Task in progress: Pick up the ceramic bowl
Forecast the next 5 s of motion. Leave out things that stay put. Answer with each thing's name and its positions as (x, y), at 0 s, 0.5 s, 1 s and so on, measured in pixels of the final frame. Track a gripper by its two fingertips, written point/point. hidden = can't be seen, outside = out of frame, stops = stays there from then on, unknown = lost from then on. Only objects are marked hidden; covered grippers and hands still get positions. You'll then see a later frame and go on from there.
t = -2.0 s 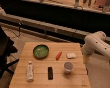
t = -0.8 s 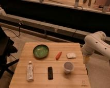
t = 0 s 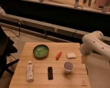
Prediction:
robot's right gripper: (83, 63)/(80, 51) (81, 62)/(78, 50) (79, 61)/(76, 50) (77, 60)/(74, 49) (75, 60)/(72, 48) (73, 59)/(70, 48) (71, 58)/(68, 47) (69, 57)/(66, 47) (67, 57)/(63, 46) (65, 56)/(60, 46) (63, 56)/(57, 46)

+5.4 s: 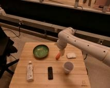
robot's right gripper: (62, 56)/(56, 46) (59, 55)/(53, 46) (56, 55)/(49, 46) (55, 55)/(48, 47) (54, 56)/(47, 47) (53, 57)/(46, 49) (53, 58)/(45, 50) (53, 58)/(45, 50) (52, 59)/(45, 51) (52, 59)/(44, 52) (51, 60)/(44, 53)

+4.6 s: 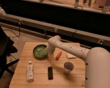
robot's right gripper: (51, 59)/(44, 52) (51, 60)/(44, 53) (51, 60)/(43, 53) (50, 60)/(44, 54) (49, 58)/(46, 56) (49, 57)/(47, 55) (49, 56)/(47, 55) (49, 56)/(47, 54) (50, 55)/(47, 54) (50, 55)/(48, 53) (50, 54)/(48, 52)

